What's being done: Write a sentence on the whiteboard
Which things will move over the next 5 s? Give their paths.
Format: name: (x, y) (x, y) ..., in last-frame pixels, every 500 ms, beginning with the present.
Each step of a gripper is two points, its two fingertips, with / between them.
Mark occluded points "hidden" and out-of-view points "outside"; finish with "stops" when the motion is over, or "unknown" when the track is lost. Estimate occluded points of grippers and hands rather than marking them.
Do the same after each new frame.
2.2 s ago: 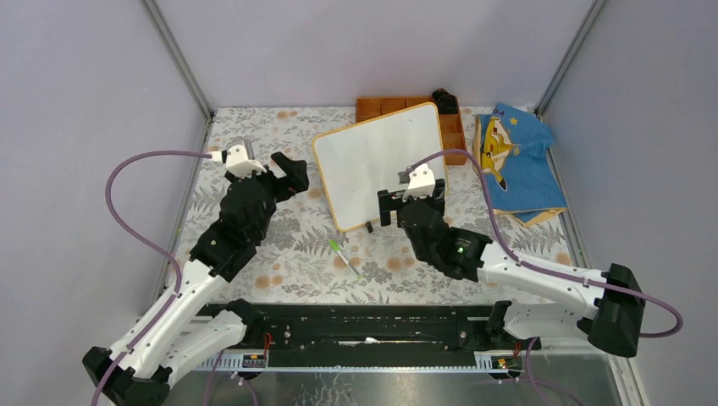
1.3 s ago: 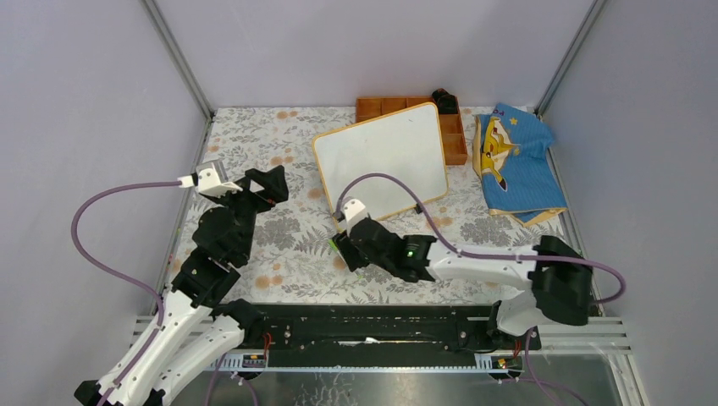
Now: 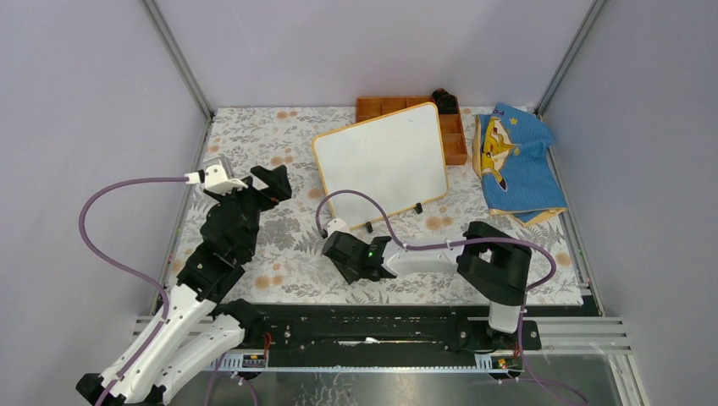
white marker: hidden hidden (347, 237) (366, 230) (378, 228) (370, 231) (365, 230) (363, 229) (359, 232) stops
green marker cap: hidden hidden (335, 218) (359, 208) (374, 202) (364, 204) (358, 203) (357, 202) (354, 205) (352, 208) (350, 210)
robot's left gripper: (255, 177)/(285, 167) (254, 177)/(285, 167) (264, 173)/(294, 165) (296, 172)/(323, 177) (352, 193)/(366, 205) (365, 199)/(372, 211) (366, 203)/(370, 210) (367, 205)/(368, 207) (363, 209)/(363, 209) (361, 212)/(361, 212) (360, 214)/(360, 214)
robot's right gripper: (348, 272)/(355, 265) (351, 267)/(351, 267) (353, 252)/(353, 252) (378, 240)/(378, 240) (381, 234)/(381, 234) (372, 239)/(372, 239) (367, 238)/(367, 238) (366, 238)/(366, 238) (355, 244)/(370, 229) (346, 239)/(358, 226) (348, 235)/(357, 226)

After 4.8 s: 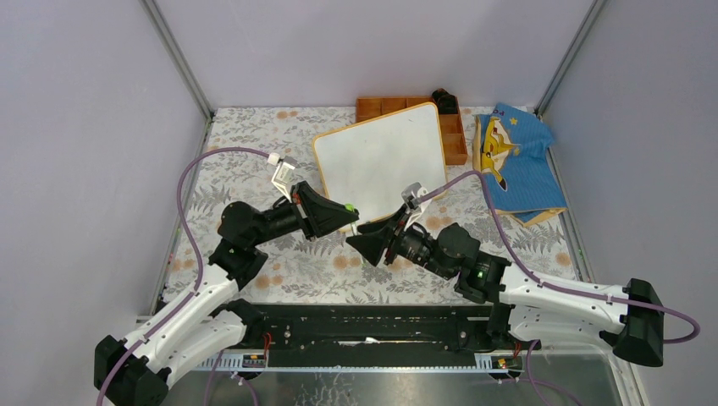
white marker: (358, 237) (358, 237) (359, 237) (359, 238) (362, 241) (365, 243) (379, 236) (400, 229) stops
green marker cap: (350, 210) (350, 209) (350, 209) (348, 207) (340, 196) (331, 186) (314, 179) hidden hidden hidden (298, 227)
robot's left gripper: (360, 214)/(360, 214) (360, 215)/(360, 215) (358, 209)/(358, 209) (359, 209)/(359, 209) (359, 210)/(359, 210) (348, 193)/(348, 193) (325, 172)/(325, 172) (291, 205)/(291, 205) (295, 219)/(295, 219) (297, 224)/(297, 224) (296, 225)/(297, 225)
robot's right gripper: (347, 237)/(357, 227) (349, 234)/(349, 234) (349, 232)/(349, 232) (351, 233)/(351, 233) (353, 234)/(353, 234) (359, 241)/(359, 241) (374, 236)/(374, 236) (401, 227)/(401, 227) stops

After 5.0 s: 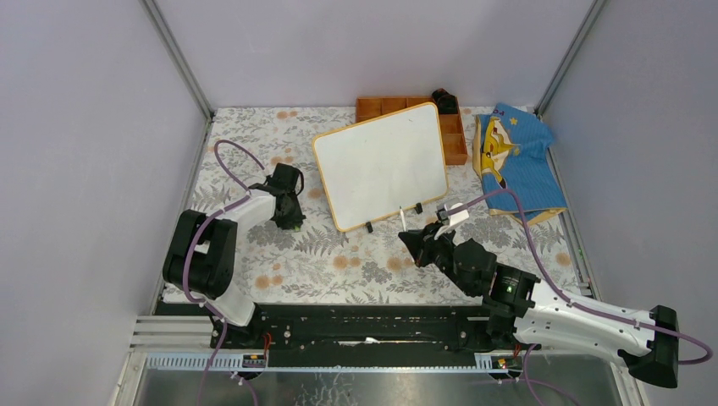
white marker: (405, 230) (407, 229) (401, 229) (392, 230) (377, 233) (375, 235) (375, 236) (375, 234) (376, 222) (356, 186) (345, 171)
robot's left gripper: (296, 225)/(298, 225) (294, 225)/(302, 222) (282, 204)/(299, 195) (333, 181)/(341, 188) (364, 201)/(366, 219) (375, 212)/(374, 225) (378, 215)/(377, 222) (379, 218)/(379, 218) (365, 194)/(365, 194) (335, 163)/(335, 163) (316, 152)/(316, 152)
robot's right gripper: (403, 231)/(403, 231) (404, 231)/(404, 231) (404, 231)/(404, 231) (387, 230)/(387, 230) (373, 235)/(373, 235) (368, 236)/(368, 236) (369, 234)/(369, 234) (369, 234)/(369, 234) (363, 238)/(376, 220) (358, 186)/(365, 176) (348, 178)/(351, 170)

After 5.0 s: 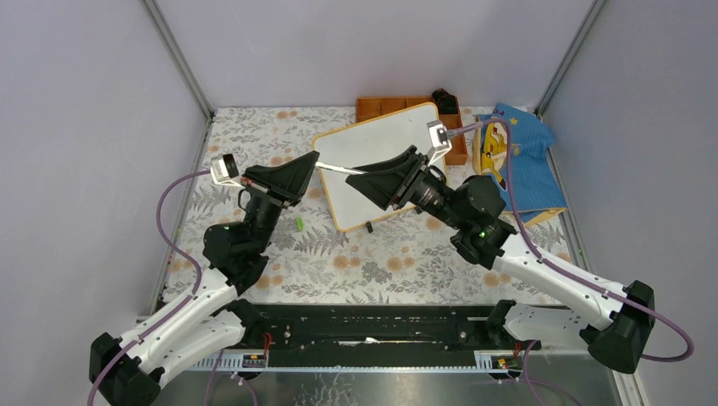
white marker: (344, 170) (346, 170) (346, 170) (346, 171) (346, 172) (346, 173) (347, 173) (348, 173) (349, 174) (350, 174) (360, 176)
robot's left gripper: (316, 152)/(316, 152) (325, 152)/(325, 152) (329, 155)/(329, 155) (329, 155)/(329, 155) (329, 156)/(329, 156) (330, 157)/(330, 157) (332, 159)/(332, 159) (334, 158)/(334, 158) (335, 159)/(335, 159) (334, 158)/(334, 158) (336, 166)/(333, 161)

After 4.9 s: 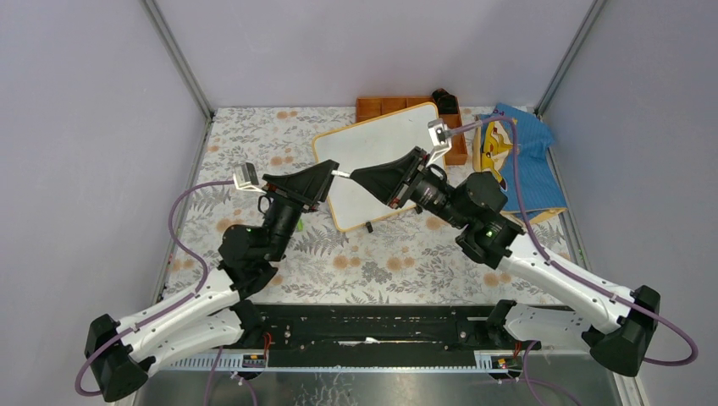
white marker: (352, 176) (408, 186) (443, 203) (452, 207) (455, 208) (455, 209) (455, 209) (455, 209) (454, 210) stops
robot's left gripper: (337, 163)/(333, 160) (312, 184)/(332, 178) (352, 217)/(380, 223) (365, 230)/(386, 230) (366, 234)/(381, 234) (365, 230)/(379, 229) (363, 228)/(370, 227) (356, 231)/(360, 230) (353, 233)/(356, 233) (352, 236)/(356, 236) (342, 242)/(363, 241)
robot's right gripper: (353, 172)/(354, 171) (413, 179)/(416, 179) (443, 202)/(446, 202) (452, 204)/(455, 204) (453, 204)/(455, 204) (452, 204)/(455, 204) (452, 204)/(455, 204) (451, 204)/(454, 204) (450, 205)/(453, 205) stops

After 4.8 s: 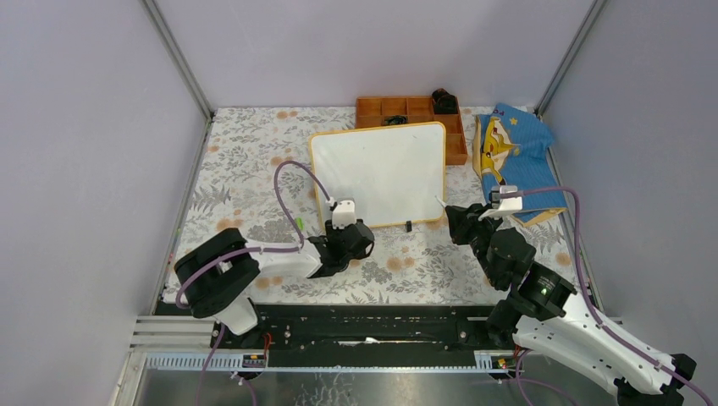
white marker: (451, 211) (448, 212) (435, 204) (423, 196) (414, 193) (411, 193) (407, 197) (399, 200) (387, 202) (371, 210) (369, 208)
robot's left gripper: (344, 242)/(360, 242) (332, 228)/(361, 227) (310, 198)/(342, 198) (300, 189)/(332, 193) (291, 180)/(318, 176) (307, 171)/(325, 167) (292, 154)/(314, 152) (295, 174)/(312, 170) (316, 184)/(326, 182) (315, 184)/(320, 182) (321, 191)/(325, 192)
robot's right gripper: (448, 207)/(450, 206) (444, 206)/(447, 206) (435, 197)/(437, 197) (423, 191)/(425, 191) (411, 185)/(414, 185) (409, 186)/(412, 185) (401, 193)/(403, 193) (394, 193)/(396, 192) (382, 196)/(384, 195) (366, 206)/(368, 204) (366, 203)/(368, 202)

